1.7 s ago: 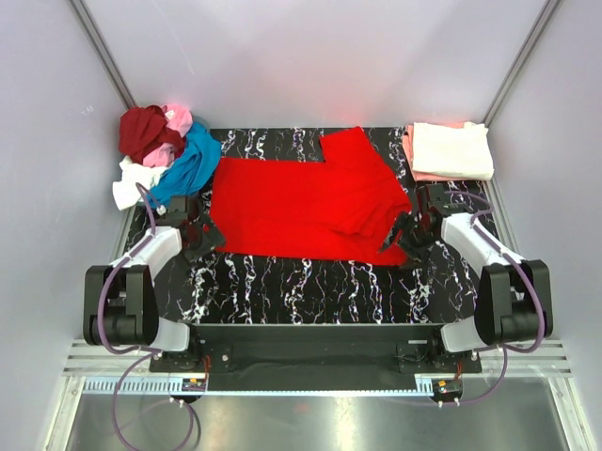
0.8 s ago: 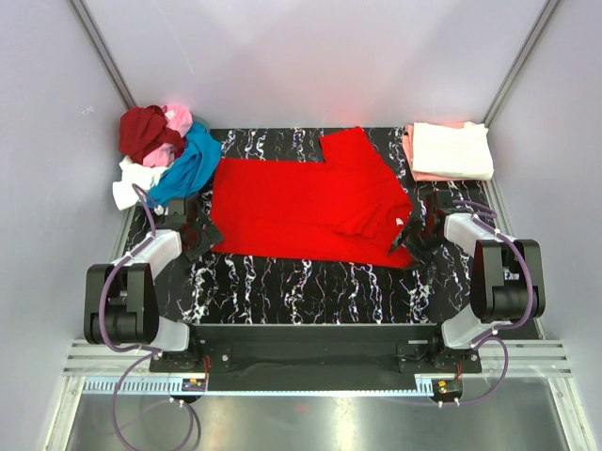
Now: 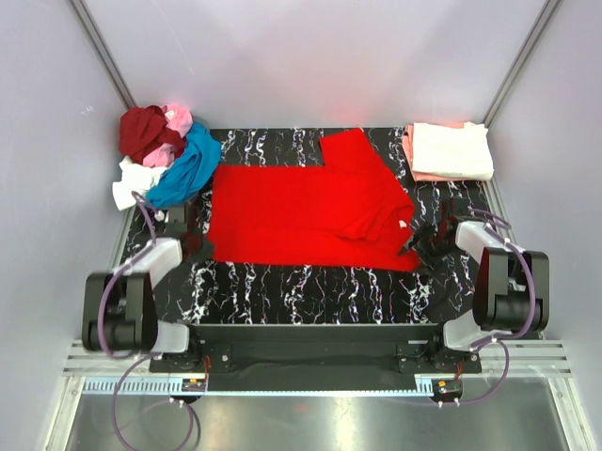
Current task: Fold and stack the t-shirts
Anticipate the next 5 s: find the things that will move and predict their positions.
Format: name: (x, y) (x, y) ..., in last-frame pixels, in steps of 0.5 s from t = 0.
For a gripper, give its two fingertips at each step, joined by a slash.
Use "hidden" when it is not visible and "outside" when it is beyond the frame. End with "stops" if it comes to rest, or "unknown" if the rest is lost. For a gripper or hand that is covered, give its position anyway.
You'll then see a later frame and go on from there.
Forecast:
red t-shirt: (314, 210) (316, 223) stops
left gripper: (213, 250)/(206, 257) (223, 271)/(211, 283) (225, 264)/(204, 279) (227, 255)/(203, 270) stops
right gripper: (399, 253)/(418, 272) (416, 255)/(432, 281) (407, 247)/(426, 271) (388, 239)/(406, 253) (382, 239)/(397, 248) (380, 239)/(393, 247) (378, 240)/(387, 246) (377, 238)/(384, 243) (368, 220)/(374, 224) (358, 214)/(365, 217) (348, 207)/(354, 209)

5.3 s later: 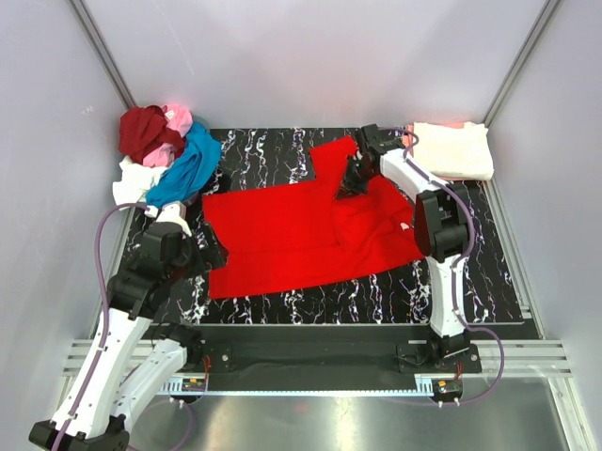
red t-shirt: (314, 227) (314, 227) (314, 227) (314, 227) (314, 227) (321, 230) (327, 232) stops
left gripper: (227, 257)/(206, 272) (229, 256)/(206, 271) (229, 256)/(206, 271) (229, 256)/(206, 271) (229, 256)/(206, 271) (228, 257)/(206, 271) (235, 261)/(212, 276) (246, 267)/(220, 282) (246, 284)/(221, 305) (242, 286)/(225, 302) (233, 288)/(225, 297)
right gripper: (335, 196)/(342, 198) (340, 184)/(365, 193) (388, 239)/(408, 256) (394, 252)/(412, 269) (406, 252)/(418, 271) (420, 257)/(426, 269) (422, 249)/(433, 267) (418, 238)/(438, 264) (414, 257)/(431, 282) (411, 266)/(423, 282) (415, 272)/(422, 281)

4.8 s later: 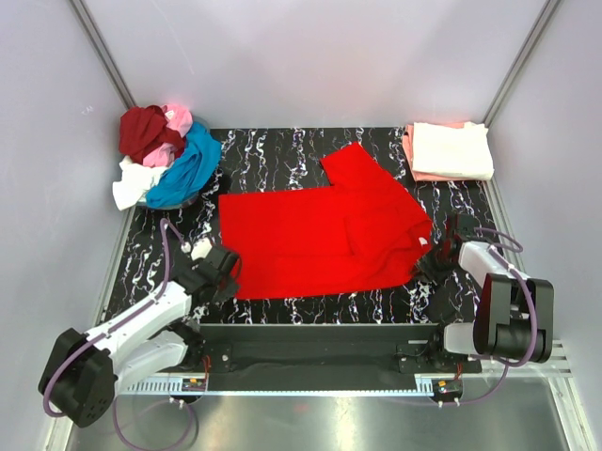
red t-shirt: (329, 234) (328, 239) (329, 252) (329, 256) (329, 256) (329, 256) (329, 256) (329, 256) (329, 257) (329, 257) (326, 268)
left gripper: (237, 288)/(229, 297) (229, 288)/(220, 296) (222, 284)/(202, 300) (220, 275)/(198, 292) (222, 263)/(203, 283) (213, 266)/(195, 285) (211, 265)/(193, 284) (211, 266)/(194, 284) (215, 262)/(196, 279) (224, 252)/(200, 267) (241, 230)/(216, 244)
right gripper: (413, 271)/(420, 280) (417, 273)/(424, 282) (418, 267)/(433, 292) (411, 205)/(431, 234) (384, 142)/(403, 164) (356, 151)/(375, 171) (355, 160)/(370, 169) (358, 163)/(368, 170) (363, 168)/(370, 173) (372, 176)/(379, 180) (390, 217)/(398, 222)

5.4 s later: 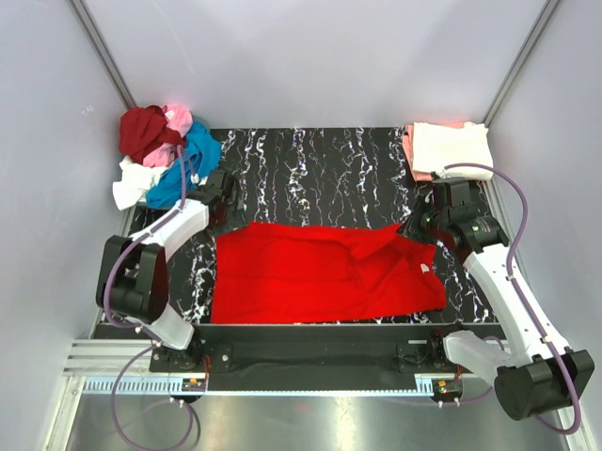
red t-shirt: (326, 273) (326, 273) (326, 273) (326, 273) (326, 271) (327, 275) (328, 278) (328, 279) (328, 279) (326, 276) (315, 256)
left gripper: (246, 222)/(222, 235) (235, 218)/(214, 232) (234, 219)/(214, 231) (226, 221)/(216, 227) (221, 212)/(213, 217) (217, 226)/(210, 231) (214, 244)/(208, 249) (228, 257)/(206, 275) (241, 257)/(213, 277) (255, 258)/(224, 275) (262, 274)/(230, 290)
right gripper: (398, 231)/(406, 237) (395, 233)/(404, 239) (393, 236)/(401, 242) (392, 237)/(401, 242) (405, 225)/(412, 231) (416, 222)/(423, 227) (421, 232)/(428, 238) (411, 253)/(432, 273) (397, 255)/(423, 281) (374, 242)/(397, 266) (347, 192)/(369, 215)

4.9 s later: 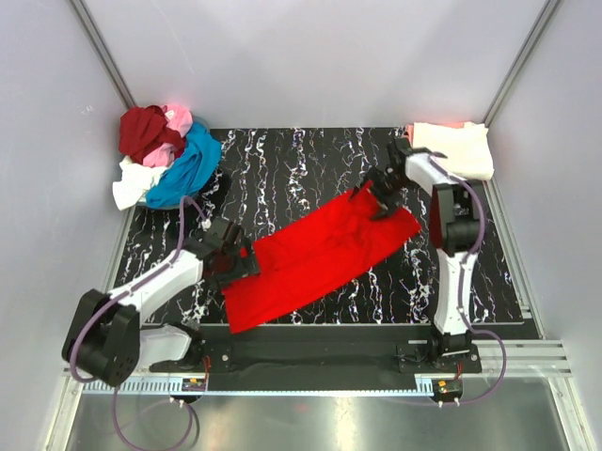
red t-shirt: (316, 257) (305, 248) (300, 242) (299, 240) (299, 240) (299, 240) (299, 240) (300, 240) (306, 242) (310, 245) (310, 245)
left gripper: (259, 270)/(226, 287) (289, 305)/(259, 318) (327, 329)/(297, 336) (328, 320)/(302, 327) (279, 284)/(254, 299) (264, 283)/(240, 297) (256, 285)/(233, 299) (256, 291)/(233, 305) (259, 306)/(238, 318) (281, 333)/(262, 340) (285, 334)/(272, 341)
right gripper: (352, 195)/(373, 218) (313, 169)/(334, 190) (295, 157)/(315, 175) (303, 143)/(323, 158) (338, 155)/(367, 168) (332, 246)/(344, 264) (324, 309)/(326, 327) (324, 314)/(326, 324) (340, 315)/(343, 323) (352, 318)/(356, 324) (352, 318)/(356, 324)

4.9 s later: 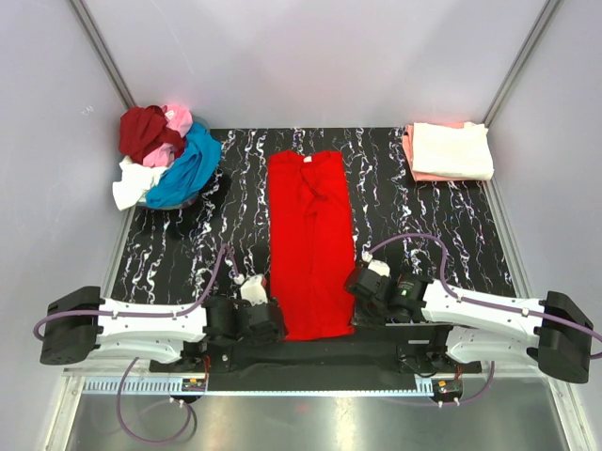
red t-shirt: (310, 245) (310, 245) (310, 241) (310, 230) (311, 220) (311, 214) (312, 213) (312, 212) stops
left gripper: (285, 335)/(271, 341) (286, 333)/(277, 339) (284, 321)/(278, 328) (279, 293)/(273, 298) (278, 255)/(272, 260) (278, 229)/(271, 234) (278, 225)/(271, 230) (282, 217)/(253, 227) (277, 238)/(247, 249) (270, 265)/(249, 274) (274, 260)/(253, 272)
right gripper: (352, 318)/(356, 324) (352, 318)/(356, 324) (350, 308)/(354, 314) (347, 281)/(352, 286) (347, 244)/(354, 247) (347, 218)/(354, 221) (348, 216)/(355, 218) (350, 205)/(372, 212) (335, 215)/(354, 219) (316, 229)/(325, 228) (312, 217)/(321, 215)

